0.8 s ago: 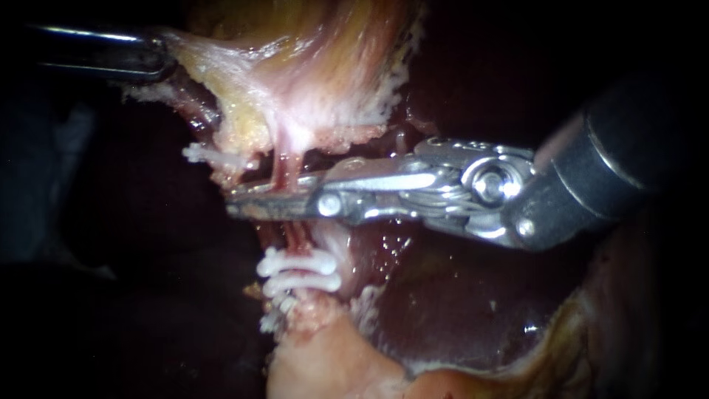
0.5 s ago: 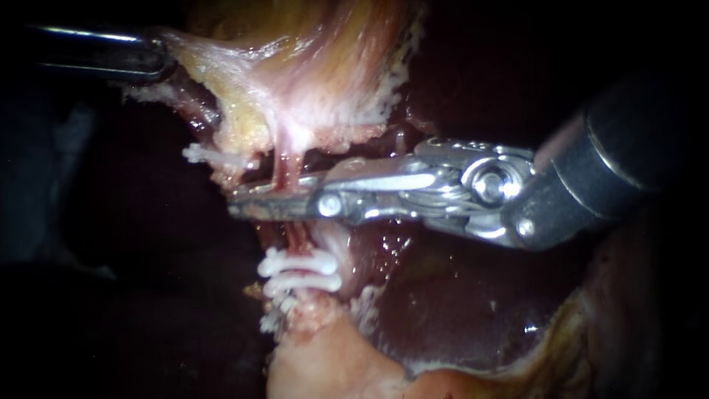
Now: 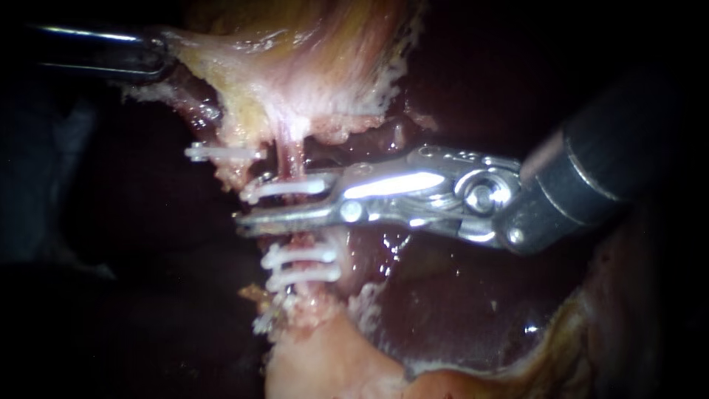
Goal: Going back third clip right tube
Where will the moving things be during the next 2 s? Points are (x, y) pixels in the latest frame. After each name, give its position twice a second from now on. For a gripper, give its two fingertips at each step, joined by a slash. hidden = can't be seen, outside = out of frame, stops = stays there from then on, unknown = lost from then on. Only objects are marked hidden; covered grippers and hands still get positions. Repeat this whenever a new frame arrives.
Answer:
white surgical clip: (288, 188) (288, 177) (288, 176) (306, 180) (325, 184)
yellowish gallbladder tissue: (297, 60) (297, 59) (297, 59) (309, 63) (321, 67)
left gripper: (173, 52)/(168, 72) (172, 52)/(167, 72) (172, 52)/(167, 72) (199, 59)/(194, 81) (226, 67)/(222, 91)
right gripper: (247, 190)/(238, 226) (291, 167)/(282, 229) (369, 182)/(368, 252) (395, 187)/(397, 258) (422, 192)/(425, 265)

